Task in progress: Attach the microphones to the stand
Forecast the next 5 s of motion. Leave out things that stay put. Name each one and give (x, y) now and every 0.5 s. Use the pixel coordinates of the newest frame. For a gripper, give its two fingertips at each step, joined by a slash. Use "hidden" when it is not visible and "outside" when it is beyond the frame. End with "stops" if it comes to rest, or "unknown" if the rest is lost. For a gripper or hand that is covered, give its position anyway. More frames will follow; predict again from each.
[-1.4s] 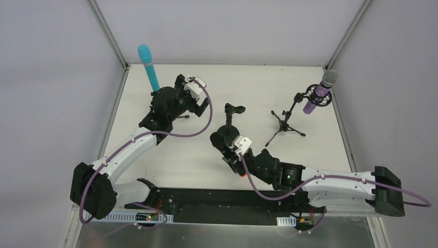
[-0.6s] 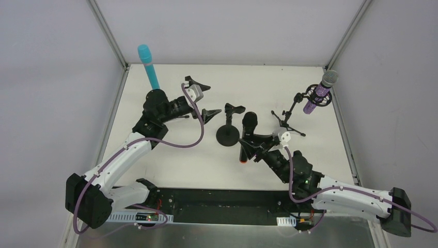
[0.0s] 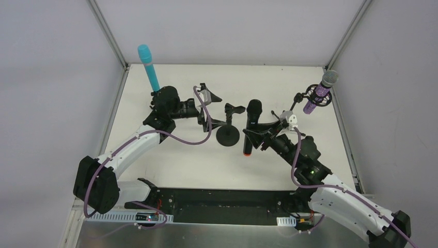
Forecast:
black microphone with orange end: (251, 127) (253, 115) (256, 102) (256, 95) (254, 91) (255, 91) (250, 93) stops
robot's left gripper: (223, 100)/(227, 122) (225, 101)/(228, 123) (230, 96)/(231, 118) (232, 99)/(232, 120) (232, 100)/(233, 120) (233, 101)/(234, 117) (233, 107)/(233, 111) (233, 106)/(234, 112) (233, 102)/(234, 116) (231, 99)/(234, 118) (230, 101)/(233, 120)
robot's right gripper: (244, 129)/(250, 124) (251, 112)/(257, 109) (250, 102)/(255, 99) (249, 93)/(255, 90) (248, 91)/(254, 87) (248, 93)/(254, 88) (244, 93)/(250, 89) (240, 94)/(246, 90) (241, 94)/(248, 90) (239, 95)/(249, 89) (237, 97)/(254, 87)

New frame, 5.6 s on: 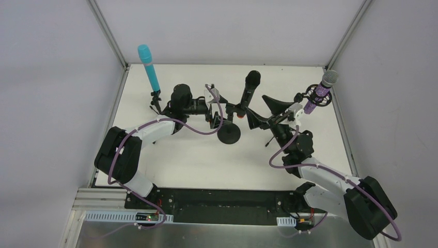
black microphone with orange end: (248, 94) (248, 94) (248, 94) (249, 93) (249, 92) (249, 91) (248, 90) (247, 88) (246, 84) (246, 78) (245, 75)
robot's left gripper: (228, 101)/(232, 120) (232, 103)/(235, 118) (234, 107)/(235, 118) (235, 112)/(235, 114) (235, 112)/(235, 115) (235, 111)/(236, 114) (236, 111)/(236, 114) (235, 110)/(235, 112) (235, 108)/(235, 110) (233, 102)/(233, 105) (232, 101)/(232, 104)
robot's right gripper: (246, 105)/(263, 95) (249, 115)/(266, 106) (249, 120)/(265, 111) (246, 127)/(262, 118) (234, 137)/(250, 127) (223, 126)/(240, 118) (224, 122)/(234, 118) (228, 120)/(230, 119) (227, 121)/(229, 120) (225, 123)/(227, 122) (223, 125)/(225, 124)

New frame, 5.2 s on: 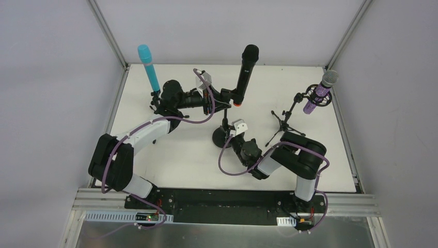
black microphone with orange end: (245, 75) (245, 74) (245, 74) (247, 75) (249, 79) stops
robot's left gripper: (231, 101)/(232, 103) (230, 101)/(231, 103) (230, 99)/(231, 102) (233, 102)/(233, 104) (234, 102)/(234, 105) (234, 98)/(235, 112) (230, 95)/(233, 117) (222, 91)/(229, 112) (202, 101)/(215, 116) (170, 122)/(189, 126) (153, 137)/(173, 139)
robot's right gripper: (222, 125)/(224, 124) (220, 126)/(222, 124) (219, 135)/(231, 128) (223, 135)/(241, 126) (229, 138)/(247, 129) (231, 139)/(250, 131) (234, 140)/(252, 131) (238, 140)/(256, 133) (245, 145)/(263, 139) (256, 144)/(274, 140) (277, 133)/(297, 137)

